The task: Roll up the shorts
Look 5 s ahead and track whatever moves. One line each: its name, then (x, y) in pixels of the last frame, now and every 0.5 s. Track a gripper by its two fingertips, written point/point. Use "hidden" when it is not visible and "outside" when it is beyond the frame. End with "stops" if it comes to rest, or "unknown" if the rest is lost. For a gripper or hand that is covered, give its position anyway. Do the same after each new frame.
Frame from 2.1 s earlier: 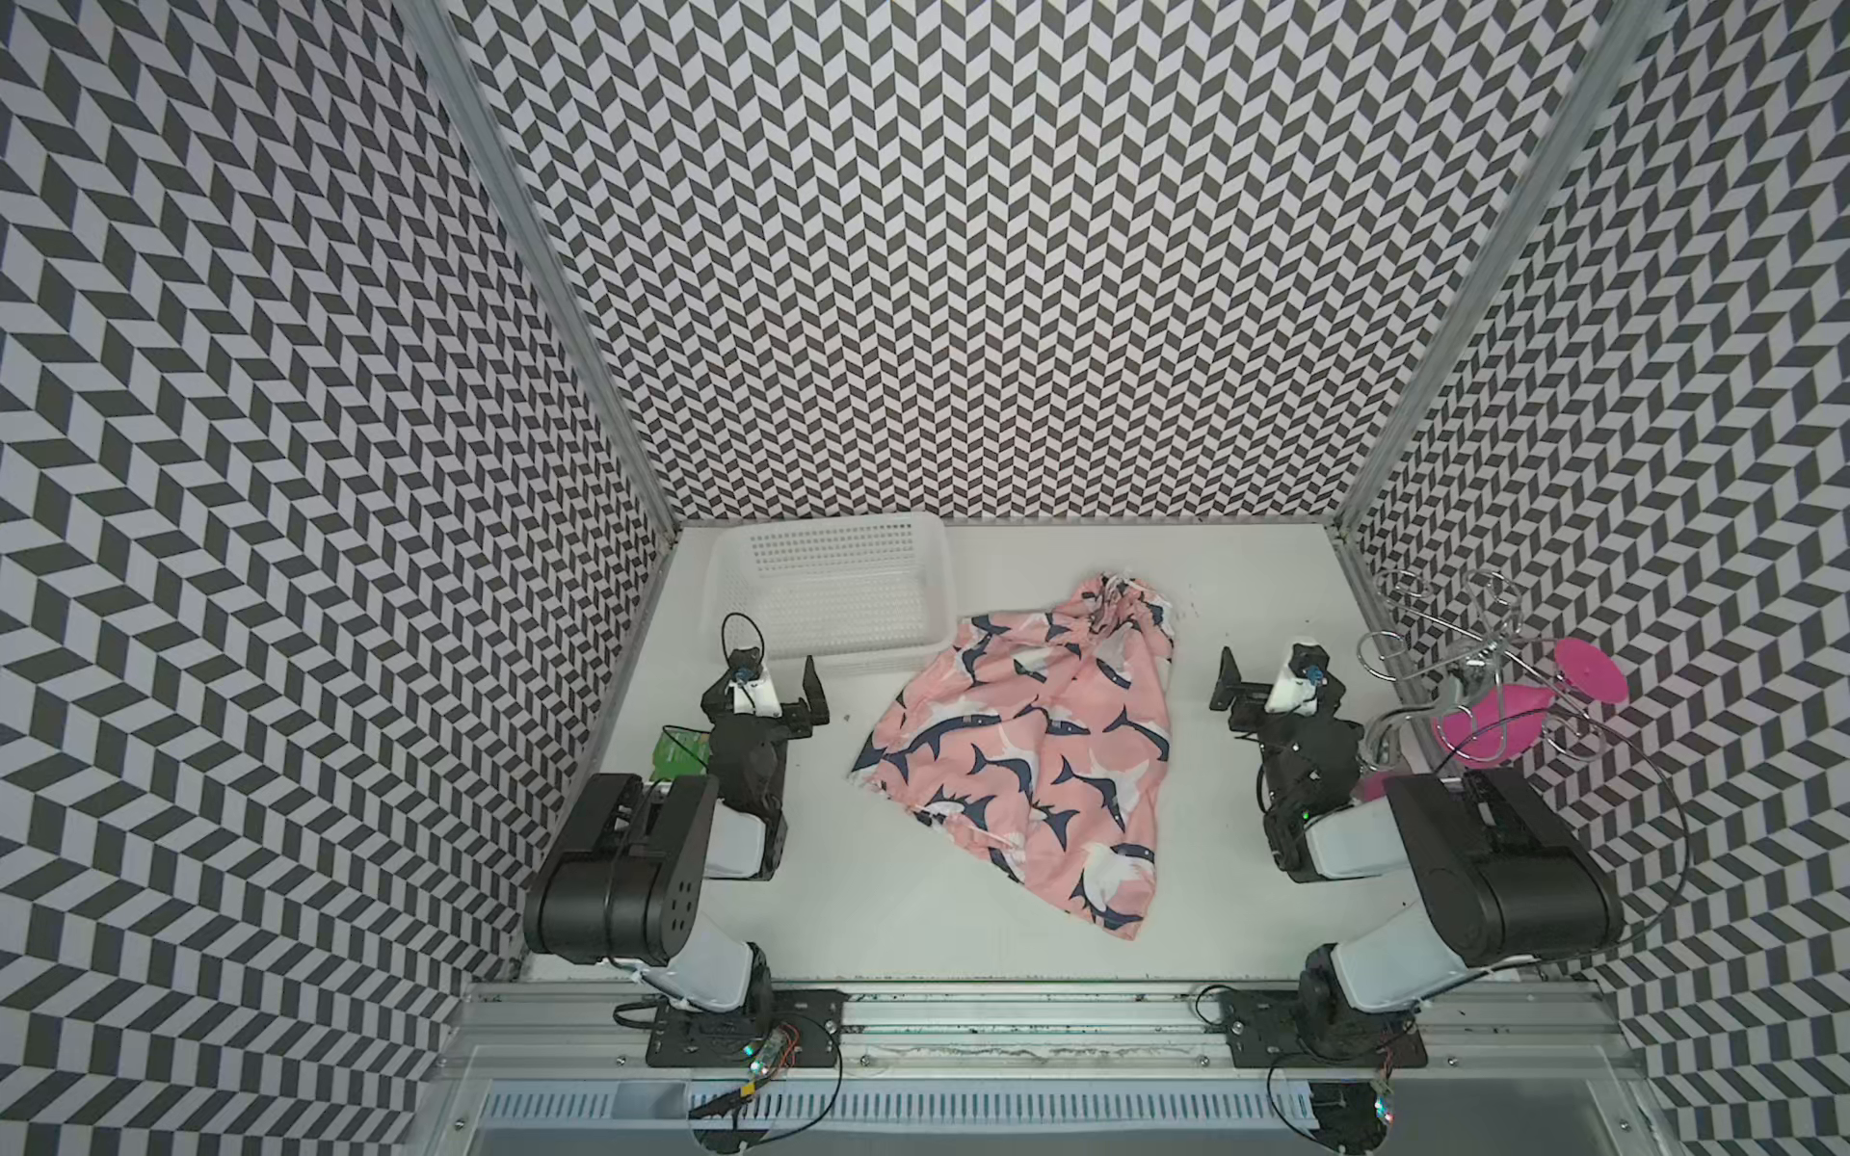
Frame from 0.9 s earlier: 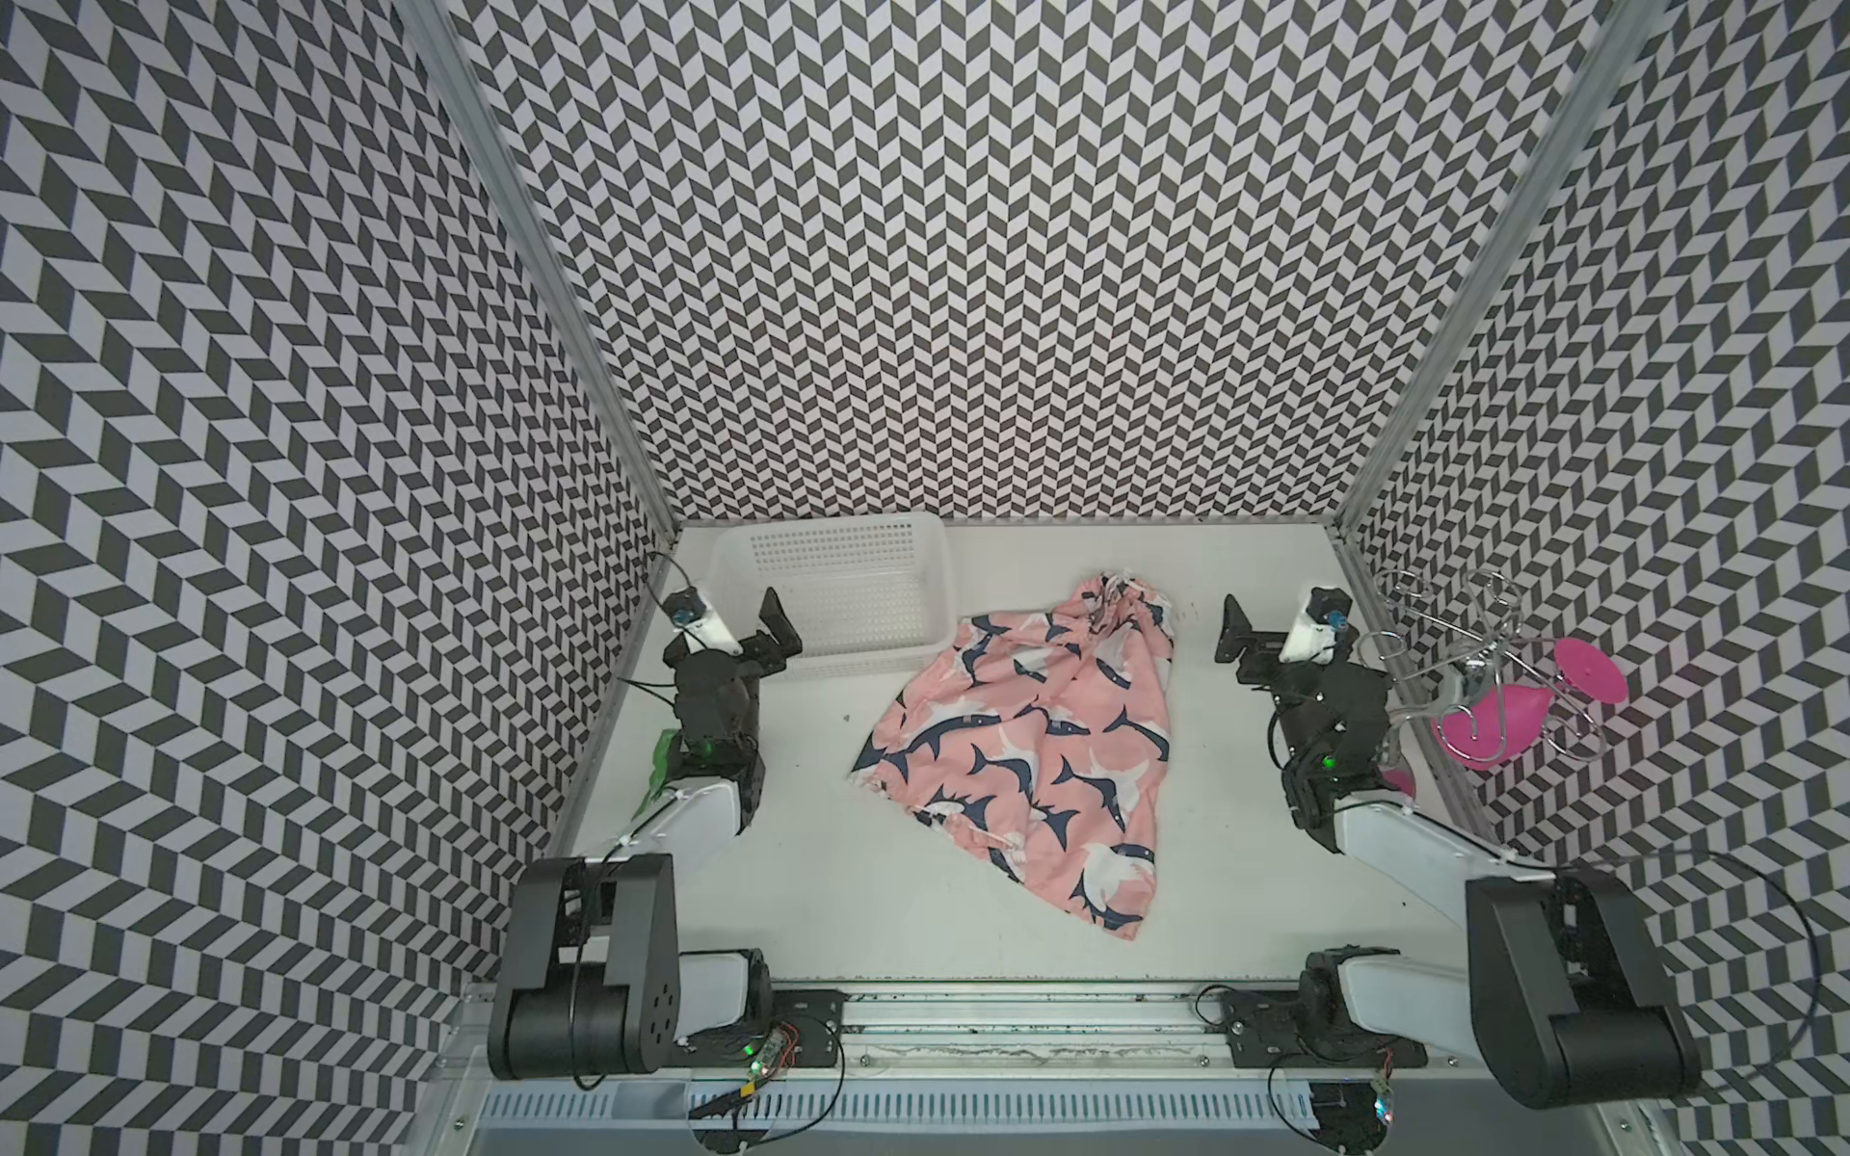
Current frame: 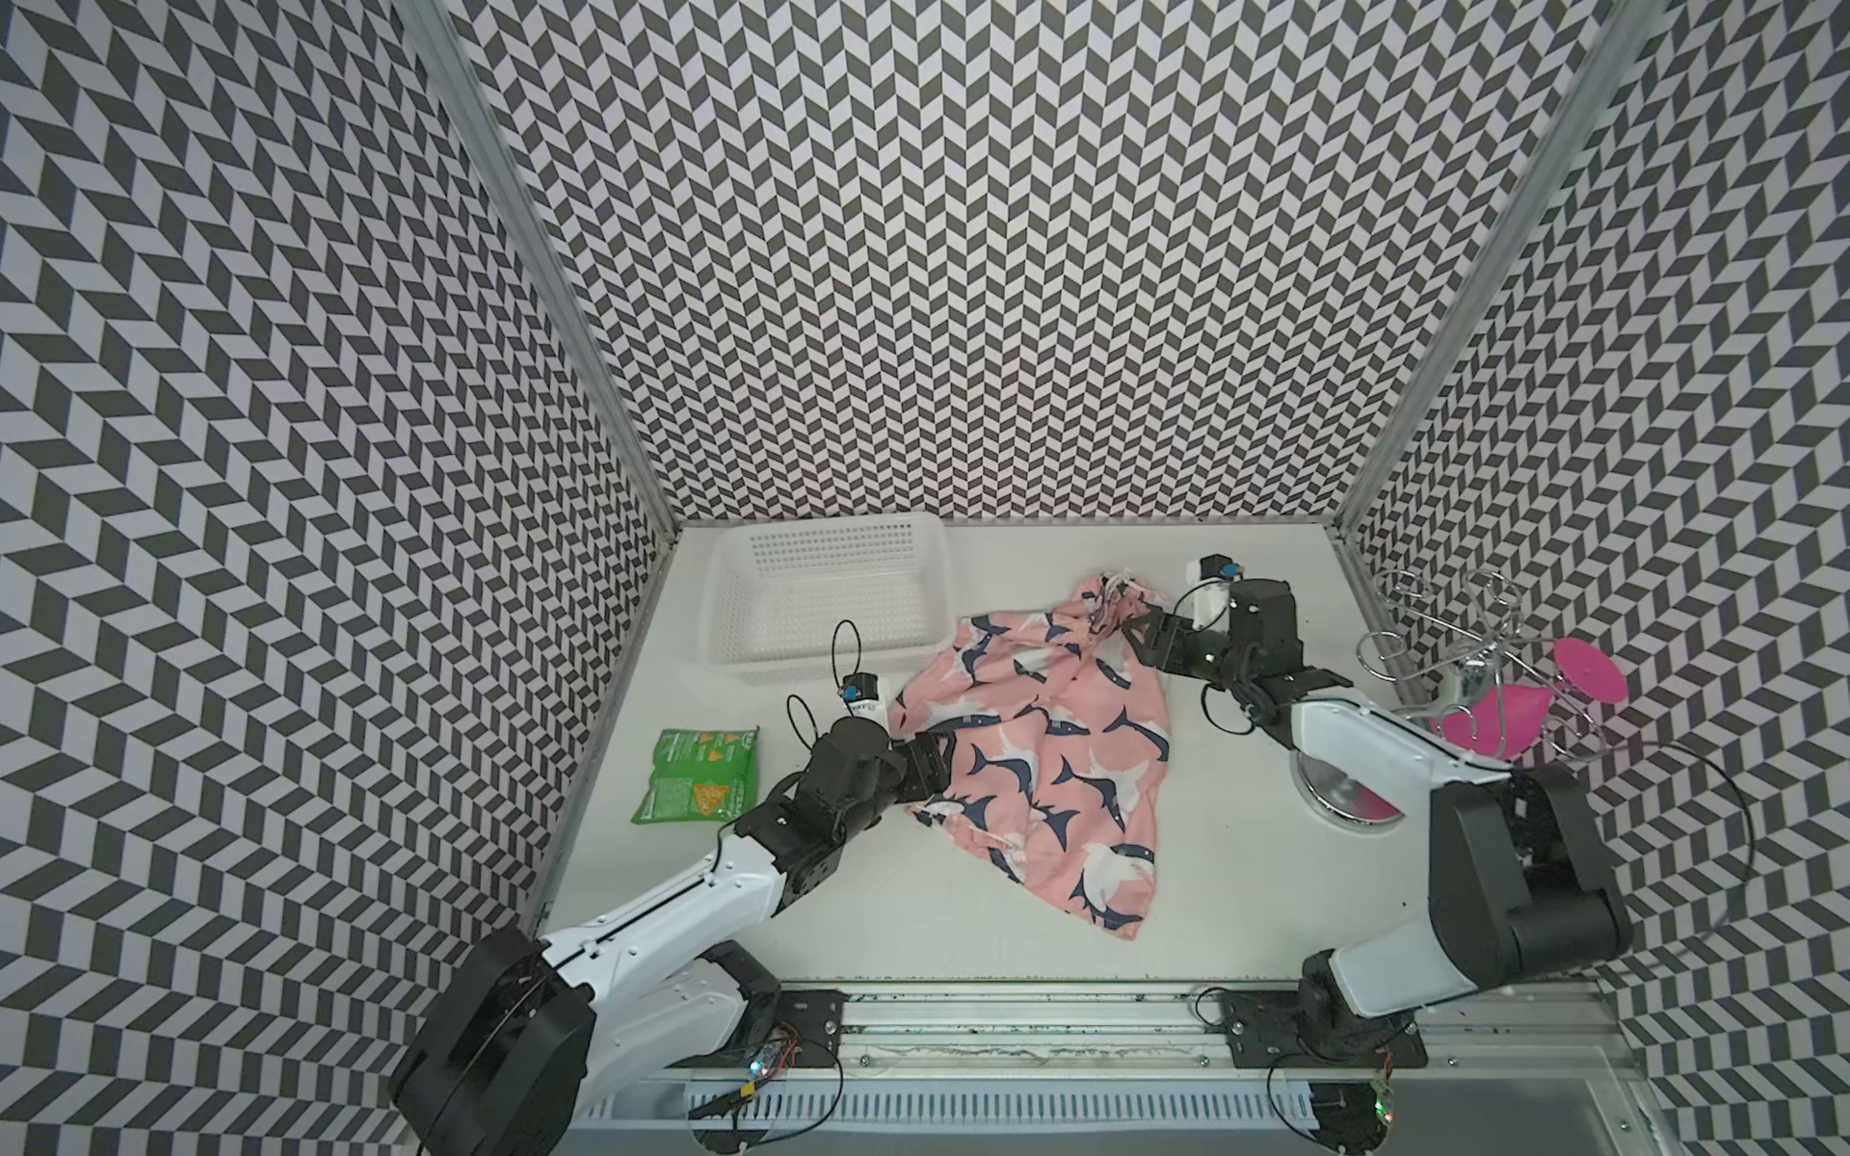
pink shark-print shorts: (1044, 746) (1044, 746) (1044, 746) (1054, 714) (1064, 682) (1106, 666) (1142, 702) (1124, 710) (1077, 633) (1072, 483) (1090, 637)
white plastic basket: (830, 590) (830, 590) (830, 590) (830, 590) (830, 590) (830, 590) (830, 590) (819, 587) (782, 576) stops
robot's left gripper: (903, 741)/(950, 733) (868, 768)/(919, 749) (877, 771)/(910, 756) (899, 746)/(899, 745) (890, 620)/(890, 620) (906, 620)/(906, 620) (981, 636)/(982, 636) (978, 624)/(979, 624) (900, 564)/(900, 564) (861, 353)/(862, 353) (896, 617)/(896, 617)
robot's right gripper: (1122, 625)/(1157, 633) (1066, 622)/(1102, 633) (1052, 624)/(1082, 635) (1070, 620)/(1074, 621) (1188, 518)/(1191, 519) (1250, 524)/(1252, 526) (1278, 568)/(1282, 570) (1224, 586)/(1227, 588) (1206, 551)/(1209, 552) (1275, 400)/(1278, 401) (1265, 648)/(1269, 648)

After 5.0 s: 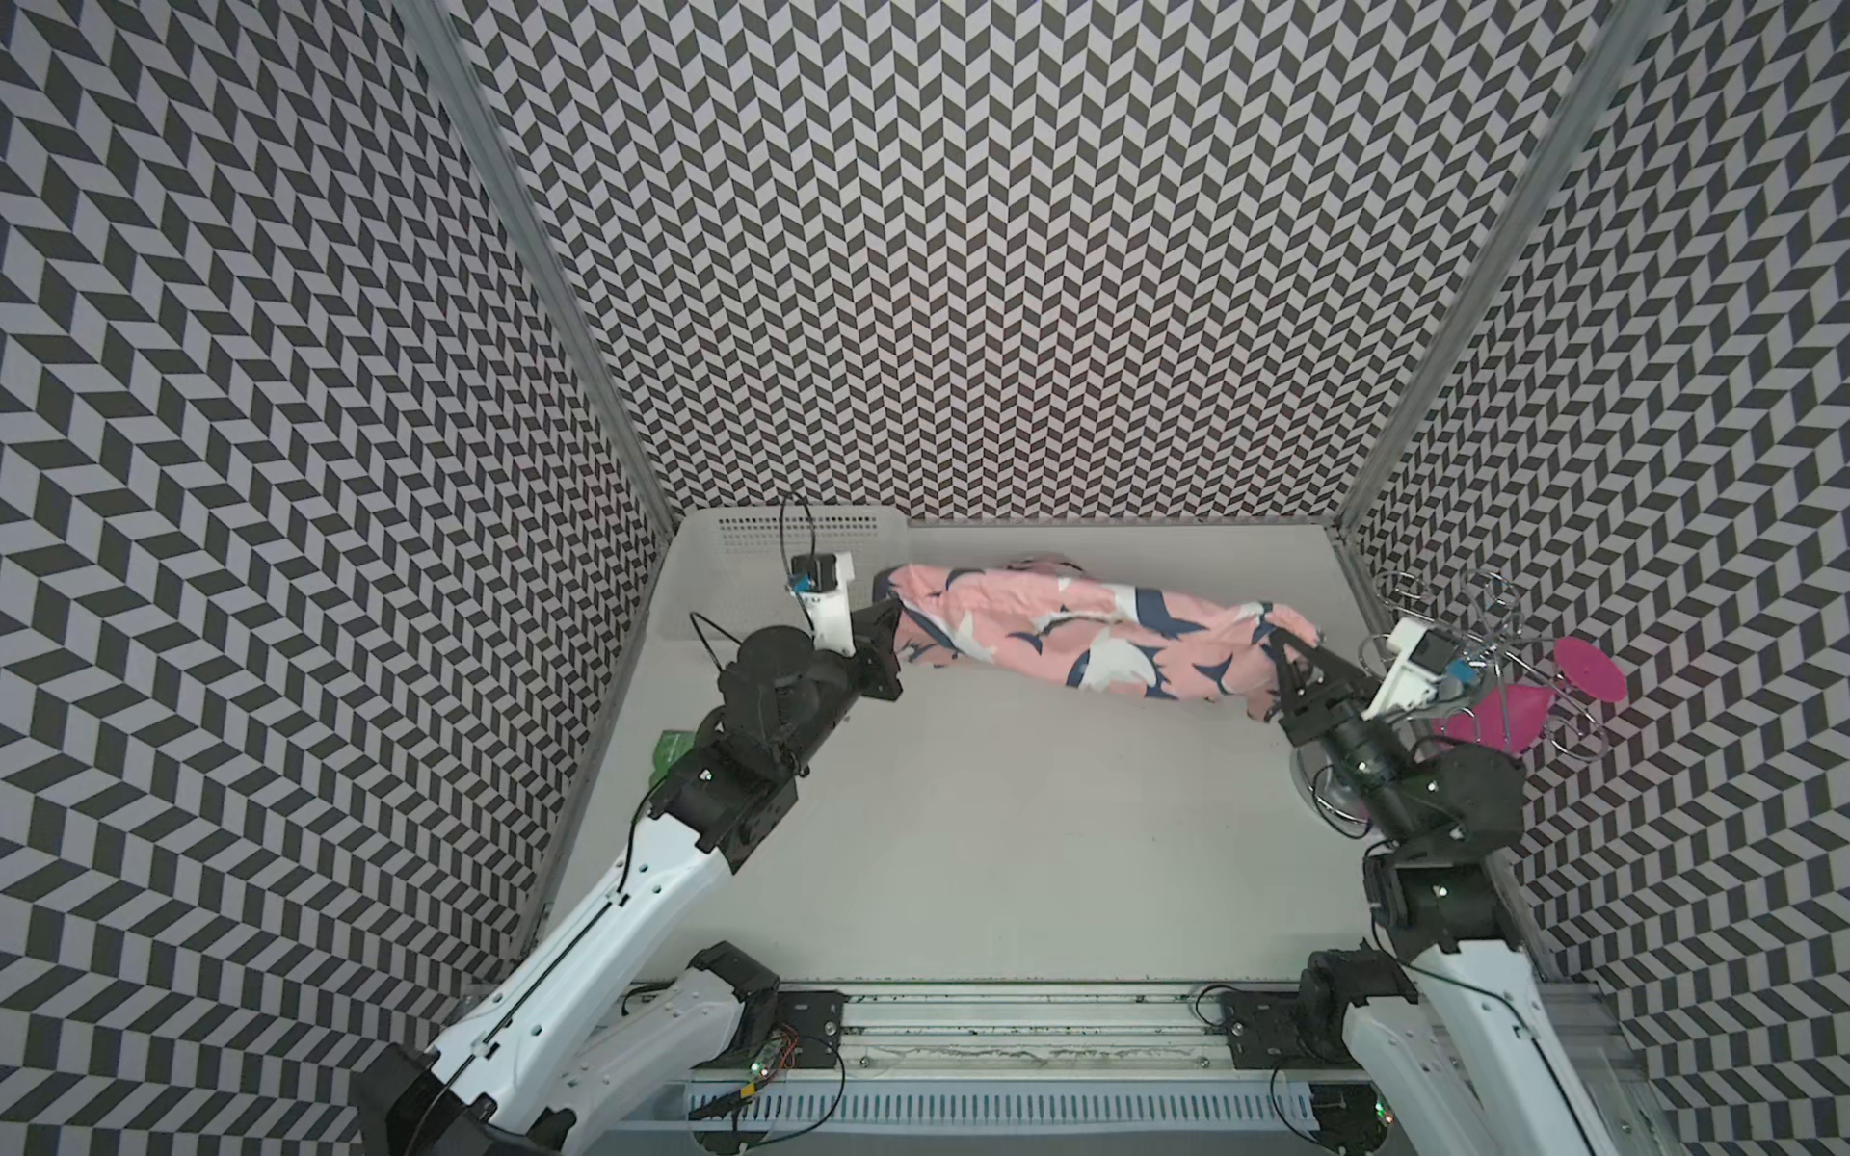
pink shark-print shorts: (1093, 633) (1055, 691) (1029, 688) (1012, 734) (1012, 734) (1014, 733) stops
robot's left gripper: (892, 600)/(893, 600) (870, 659)/(871, 659) (815, 635)/(815, 635) (757, 671)/(804, 647) (891, 710)/(949, 704) (1035, 754)/(1097, 770) (897, 702)/(960, 688) (763, 739)/(812, 686) (783, 741)/(821, 692) (813, 714)/(820, 703) (813, 691)/(819, 685)
robot's right gripper: (1275, 628)/(1279, 628) (1219, 731)/(1225, 732) (1176, 770)/(1182, 763) (1146, 784)/(1167, 773) (1150, 760)/(1190, 770) (1187, 782)/(1189, 783) (1144, 725)/(1179, 729) (1105, 770)/(1137, 769) (1096, 766)/(1127, 765) (1091, 764)/(1119, 764) (1099, 767)/(1132, 771)

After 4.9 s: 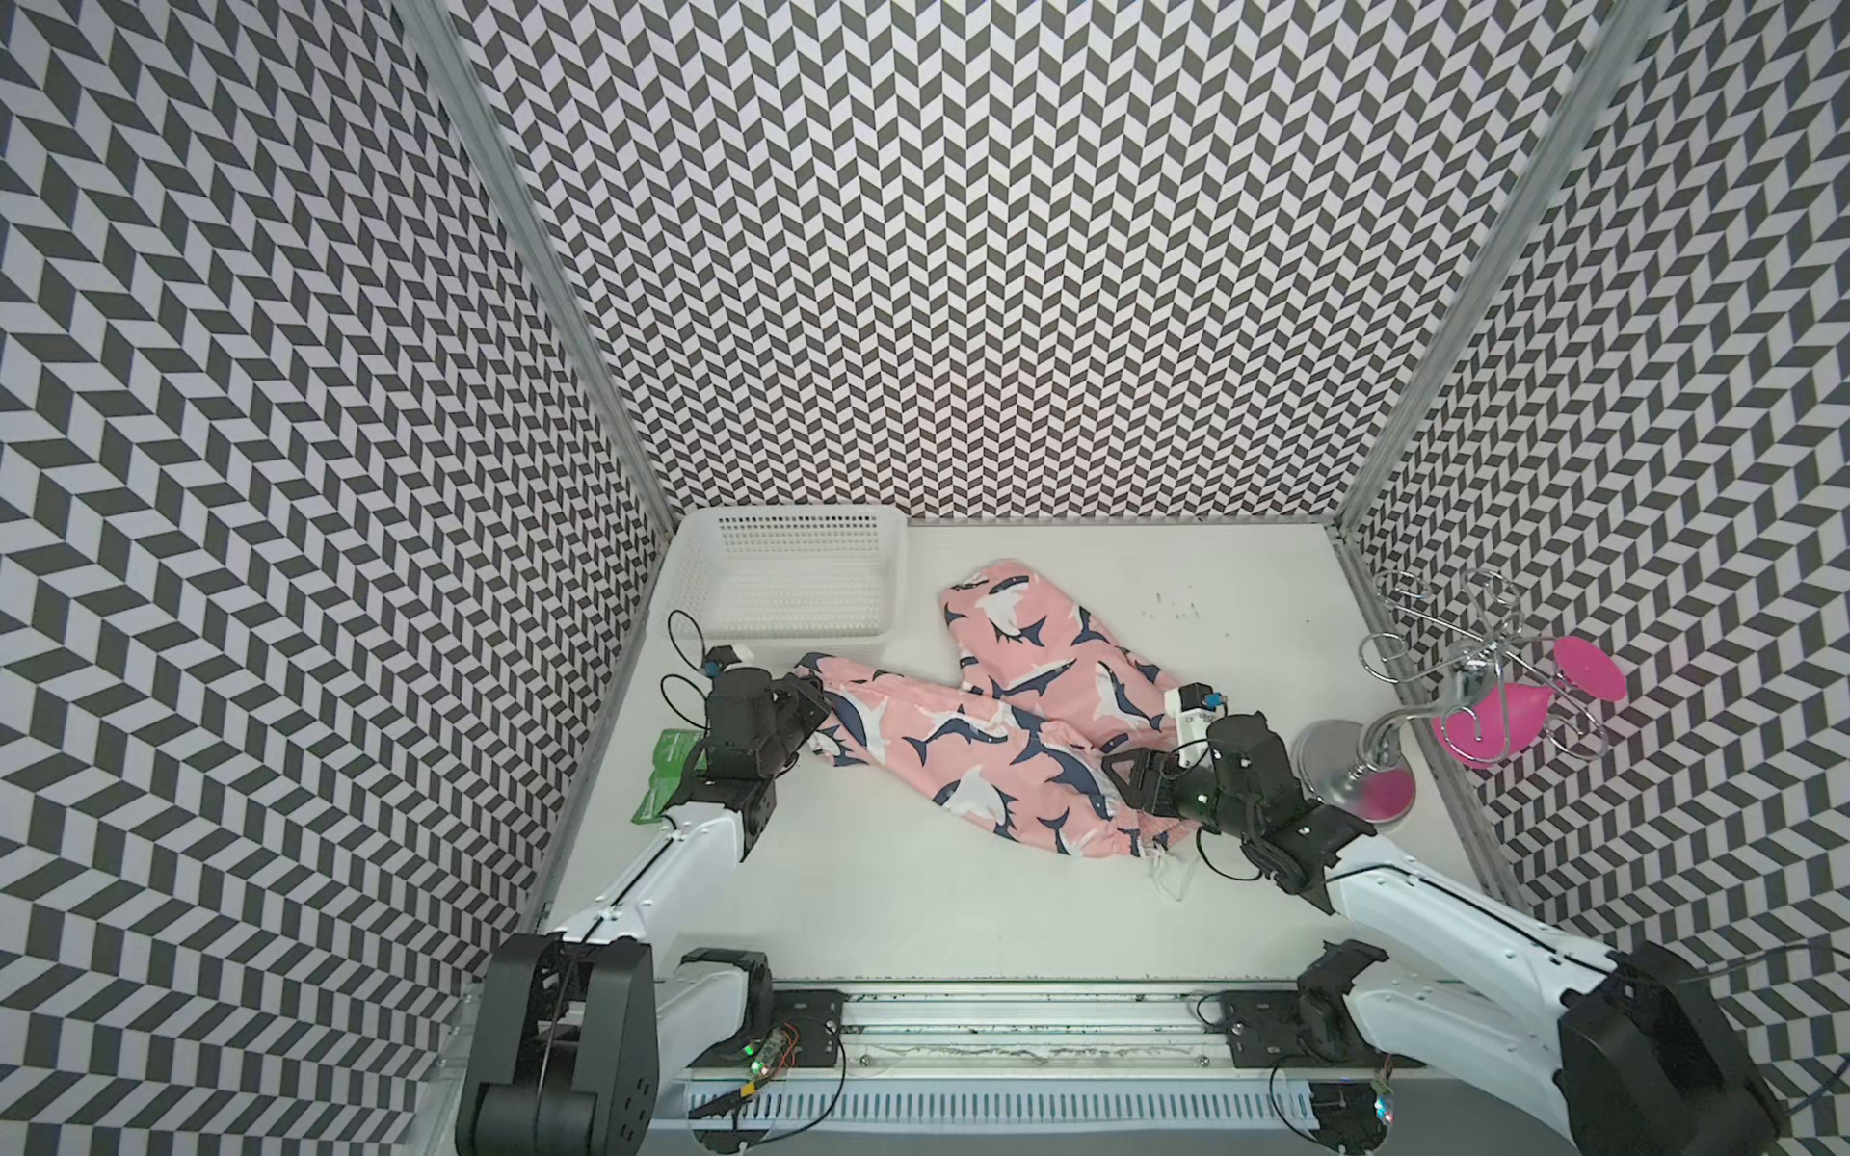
pink shark-print shorts: (1023, 722) (1023, 725) (1025, 700) (1043, 703) (1066, 695) (1088, 701) (1095, 712) (1087, 710) (1059, 700) (1032, 694) (1029, 694)
robot's left gripper: (811, 685)/(816, 680) (826, 697)/(826, 697) (831, 638)/(832, 638) (866, 612)/(867, 612) (991, 536)/(992, 536) (1028, 551)/(1028, 551) (987, 548)/(1033, 554) (984, 691)/(1025, 691) (984, 622)/(1015, 620) (971, 562)/(1017, 562) (949, 780)/(1004, 785)
robot's right gripper: (1101, 764)/(1135, 768) (1108, 775)/(1113, 776) (1175, 742)/(1177, 742) (1162, 815)/(1164, 813) (1234, 781)/(1236, 782) (1258, 786)/(1260, 789) (1248, 737)/(1277, 755) (1172, 780)/(1199, 789) (1145, 810)/(1168, 820) (1064, 787)/(1087, 793) (1100, 711)/(1118, 712)

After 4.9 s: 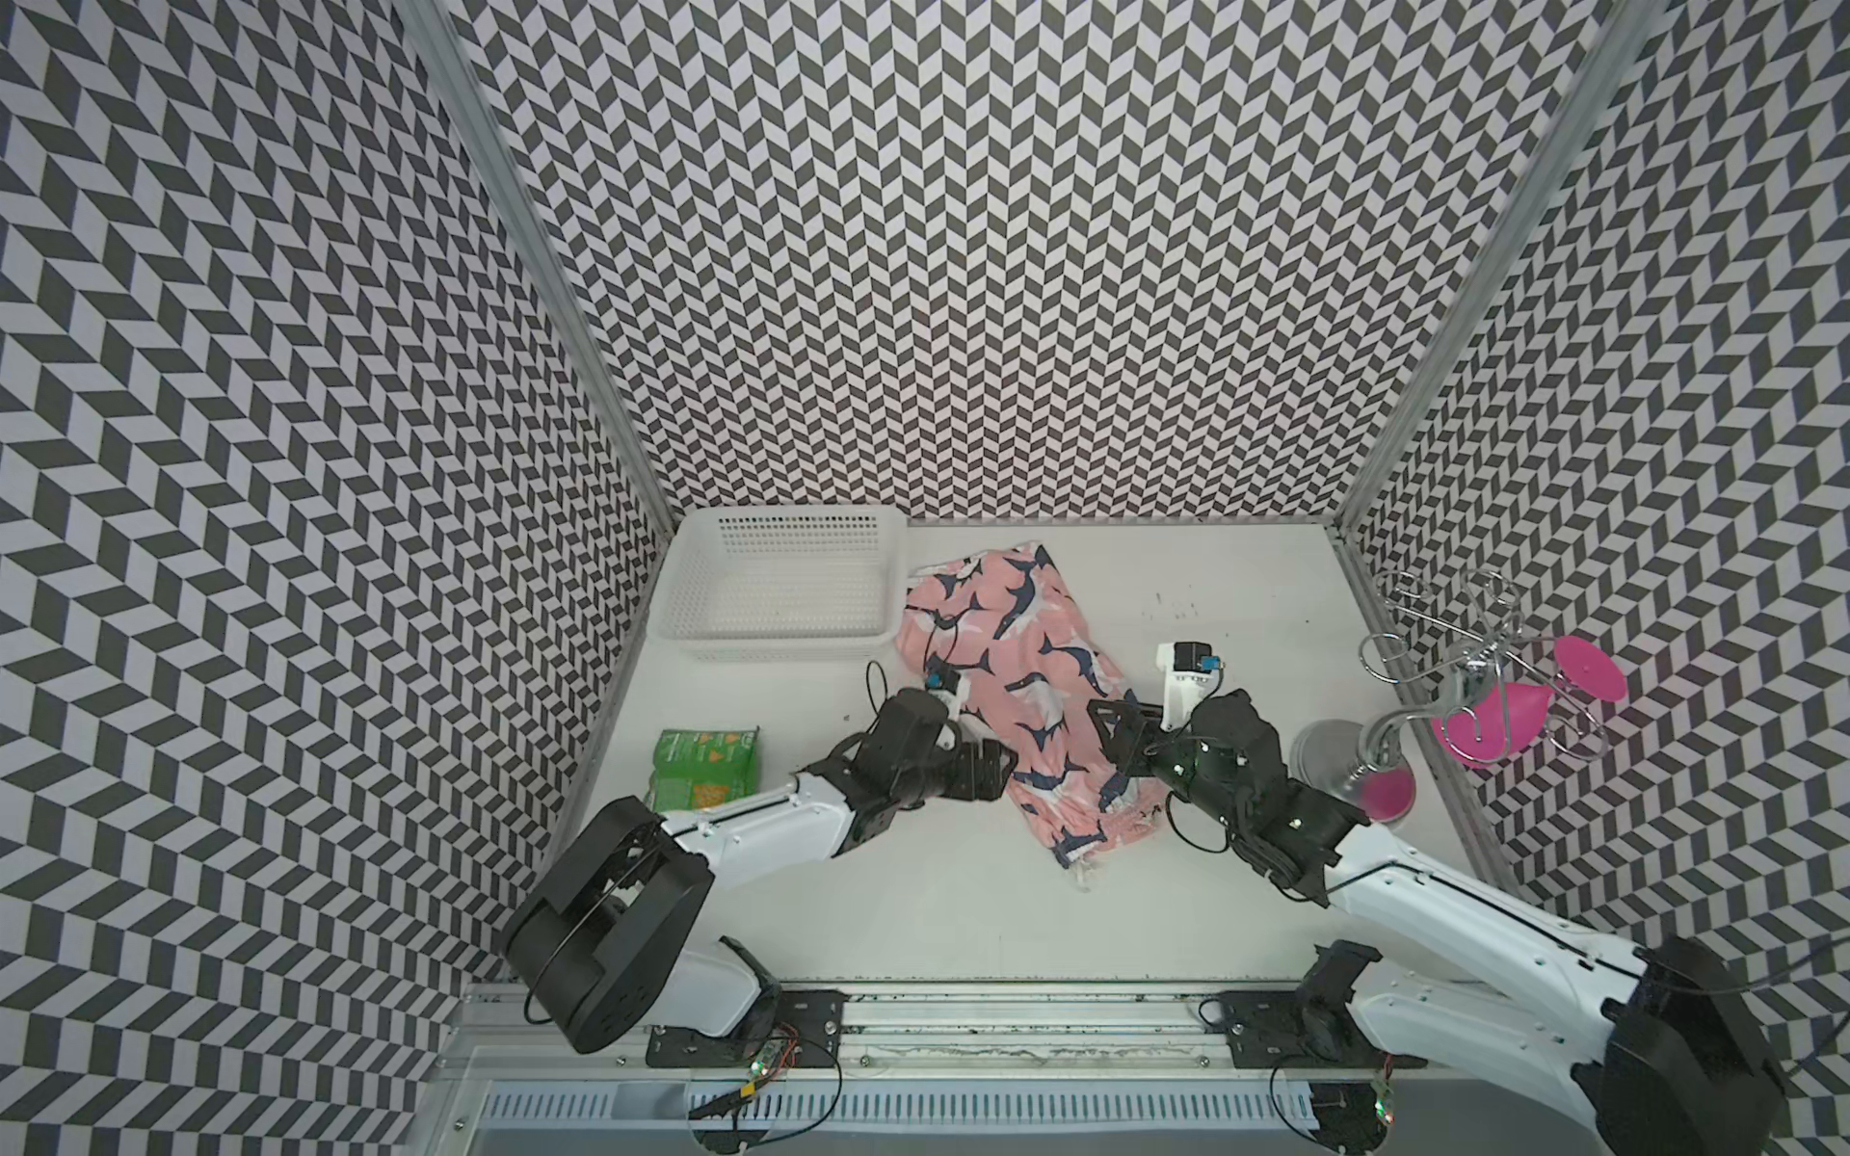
pink shark-print shorts: (1029, 694) (1029, 694) (1028, 694) (1024, 694) (1011, 689) (989, 683) (986, 682) (986, 682) (986, 682) (983, 686) (971, 707)
robot's left gripper: (961, 749)/(1015, 753) (977, 811)/(1029, 818) (1042, 818)/(1087, 830) (1068, 822)/(1071, 823) (1025, 810)/(1027, 810) (974, 798)/(976, 797) (972, 802)/(974, 800) (972, 800)/(974, 798) (971, 804)/(973, 802) (944, 802)/(963, 782) (870, 766)/(901, 744)
robot's right gripper: (1091, 703)/(1114, 705) (1125, 788)/(1128, 789) (1104, 794)/(1106, 794) (1099, 794)/(1102, 795) (1082, 775)/(1113, 760) (1015, 862)/(1051, 798) (1017, 874)/(1032, 806) (985, 856)/(1004, 797) (991, 813)/(1008, 777) (989, 812)/(991, 805) (957, 857)/(957, 850)

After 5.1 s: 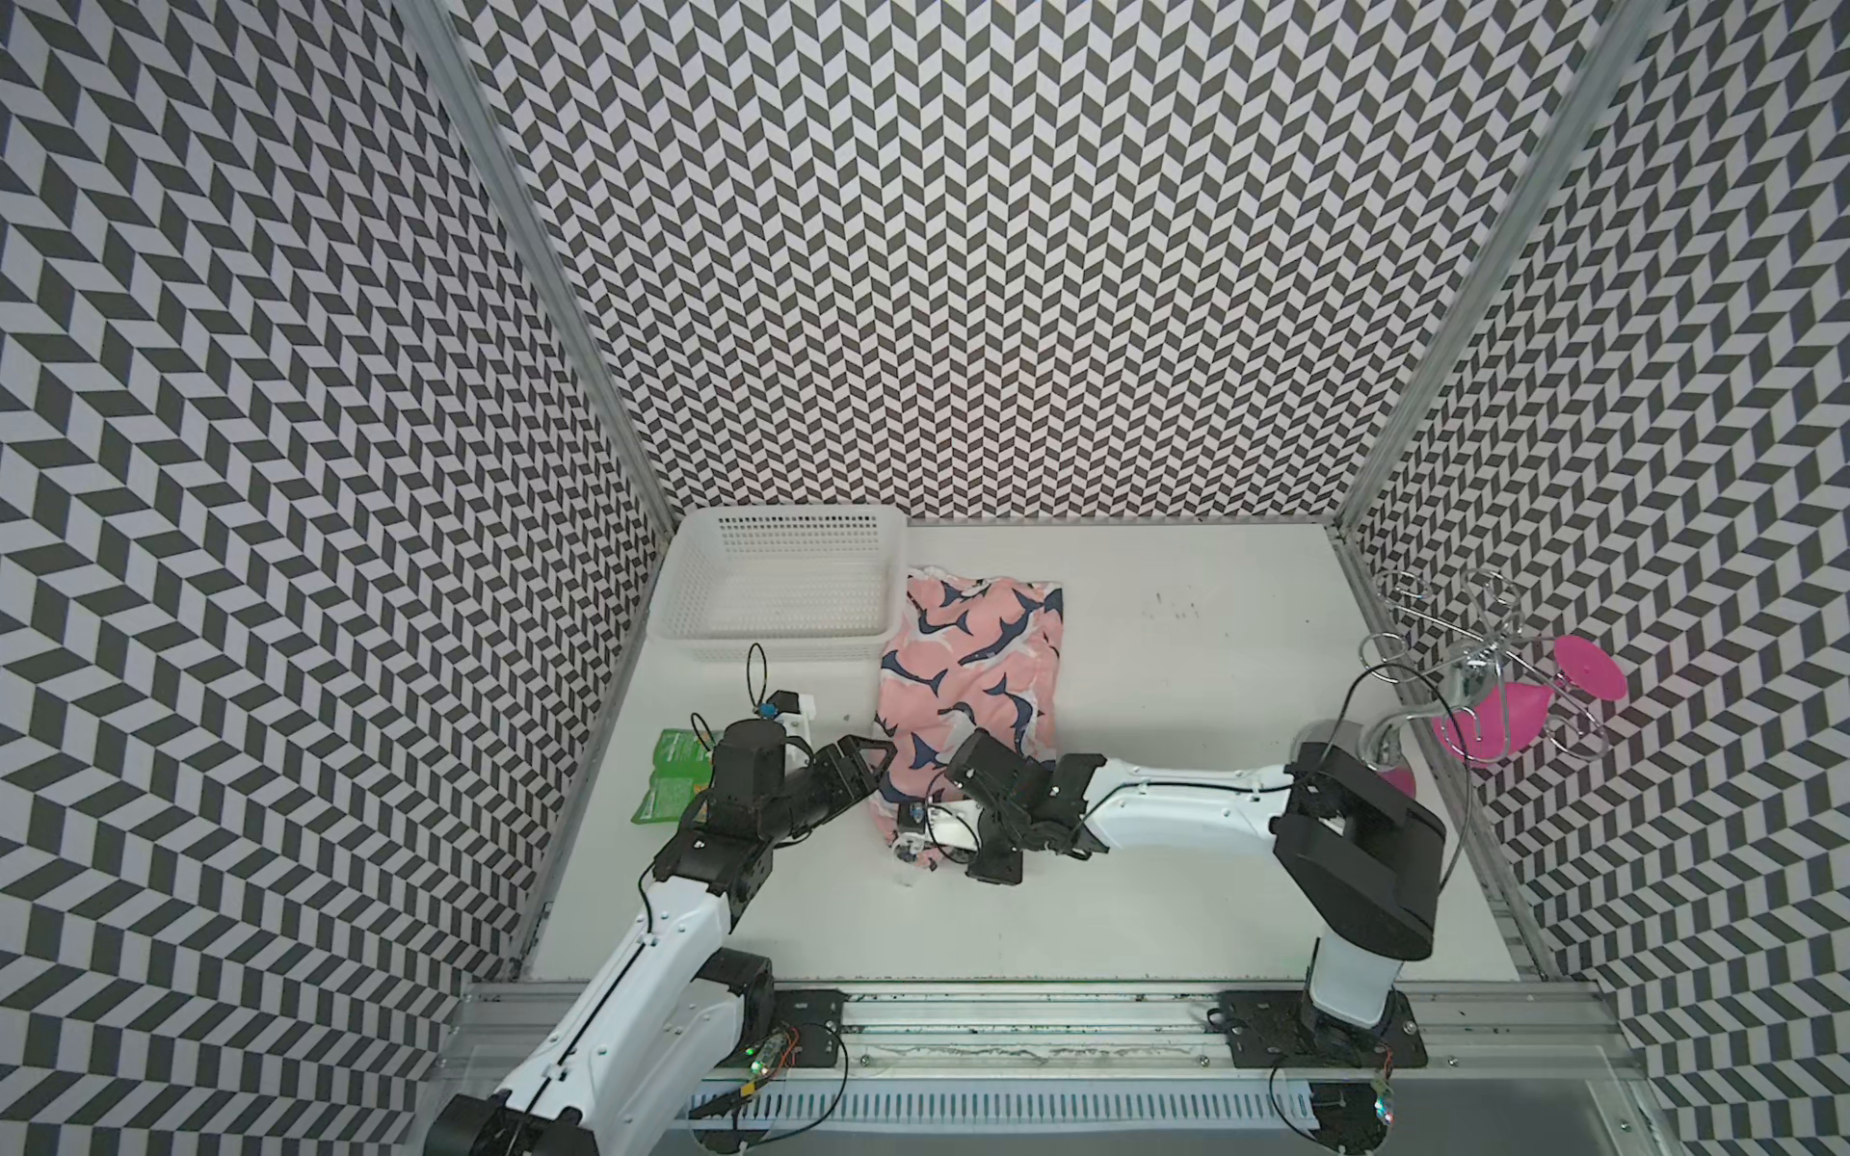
robot's left gripper: (864, 770)/(894, 748) (859, 786)/(897, 762) (883, 837)/(924, 813) (898, 802)/(934, 780) (929, 779)/(931, 778) (935, 777)/(938, 775) (934, 777)/(936, 775) (937, 775)/(940, 773) (915, 786)/(942, 753) (866, 788)/(896, 752) (879, 832)/(916, 799)
robot's right gripper: (957, 854)/(958, 847) (952, 831)/(954, 827) (952, 827)/(953, 825) (950, 824)/(951, 822) (959, 817)/(962, 812) (989, 820)/(1007, 780) (986, 846)/(999, 805) (974, 818)/(985, 781) (975, 782)/(977, 776) (952, 827)/(953, 820) (955, 811)/(956, 808)

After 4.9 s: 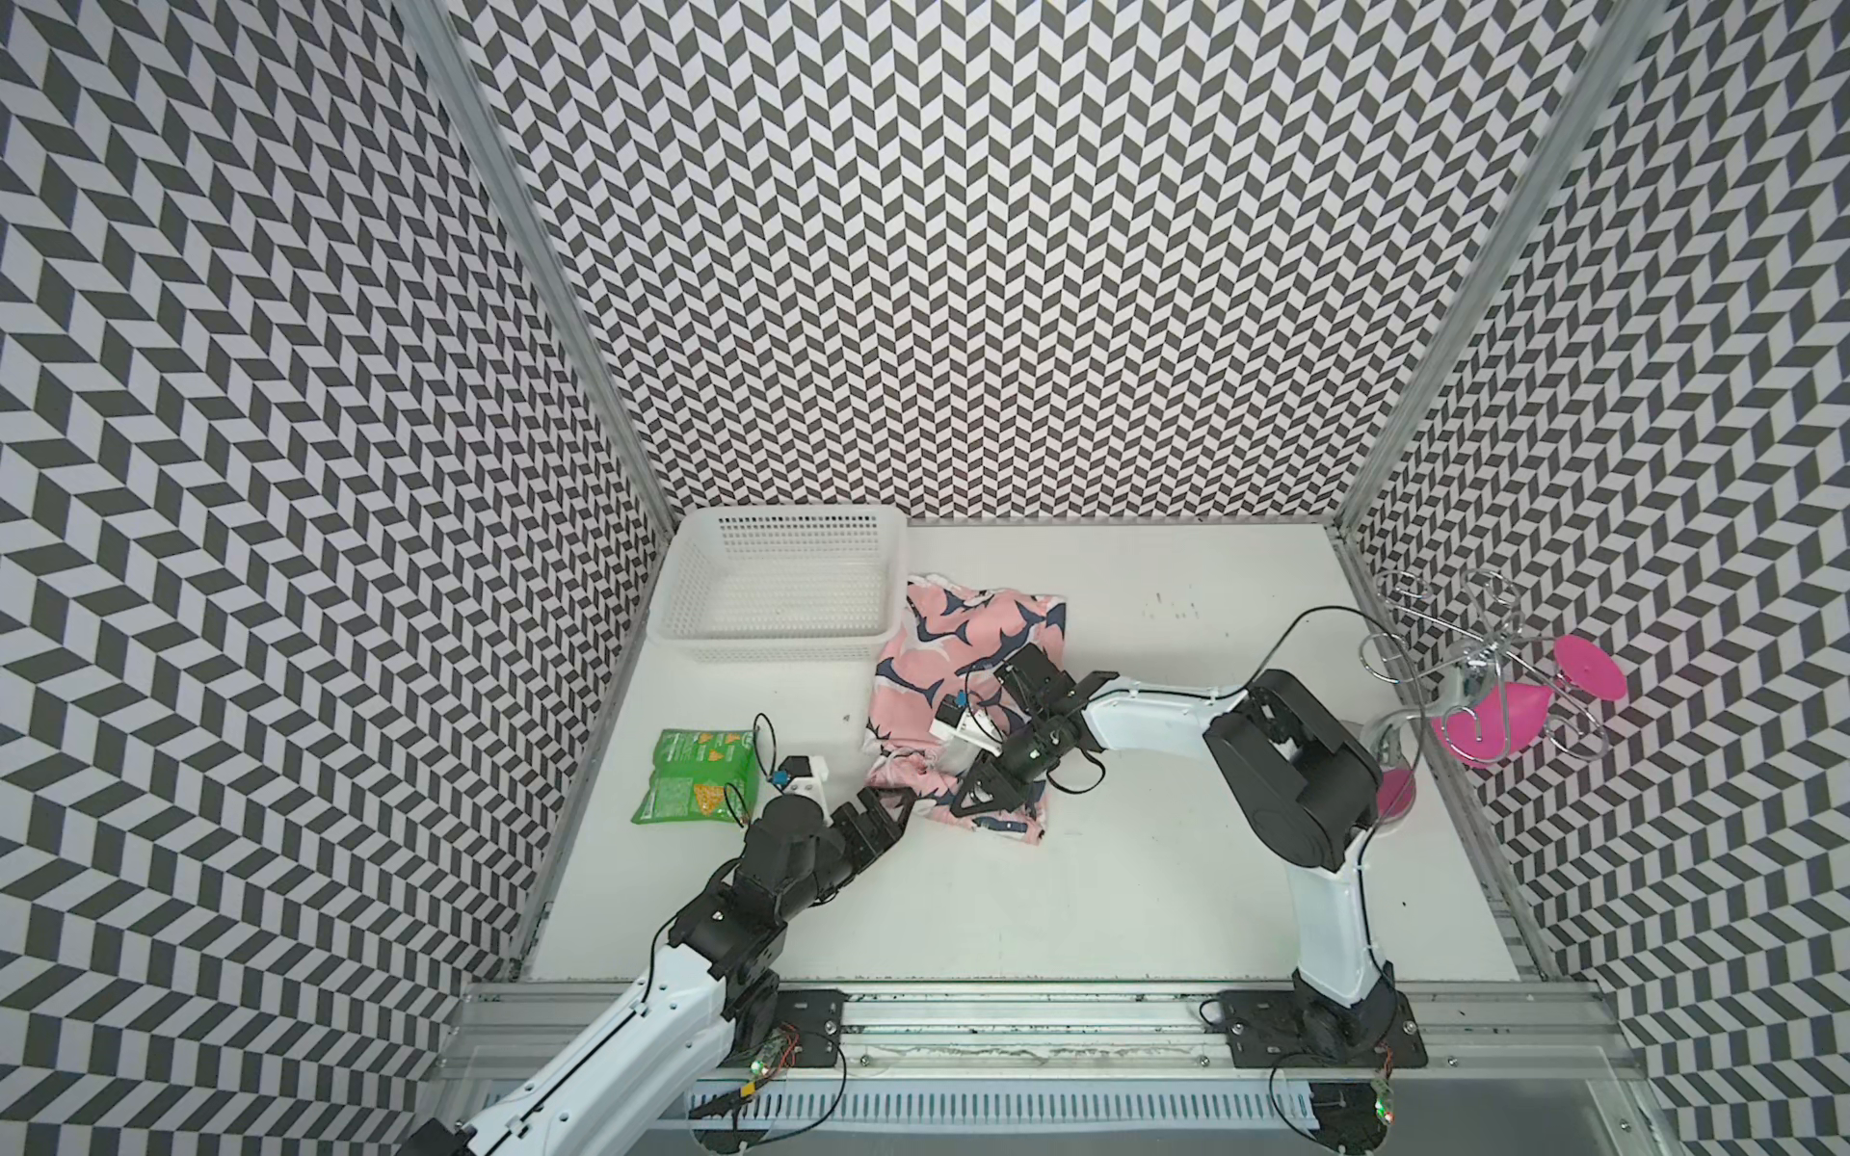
robot's left gripper: (876, 828)/(912, 794) (884, 797)/(918, 764) (905, 782)/(931, 757) (934, 771)/(937, 768) (939, 769)/(942, 766) (943, 774)/(946, 771) (940, 773)/(948, 763) (889, 739)/(922, 714) (882, 816)/(918, 791) (890, 810)/(926, 782) (943, 776)/(944, 775)
robot's right gripper: (954, 811)/(956, 808) (953, 812)/(954, 809) (953, 812)/(955, 809) (974, 799)/(980, 789) (994, 848)/(1009, 805) (998, 840)/(1009, 802) (988, 798)/(990, 792) (971, 832)/(973, 826) (975, 835)/(976, 831) (965, 836)/(967, 832) (985, 820)/(988, 817)

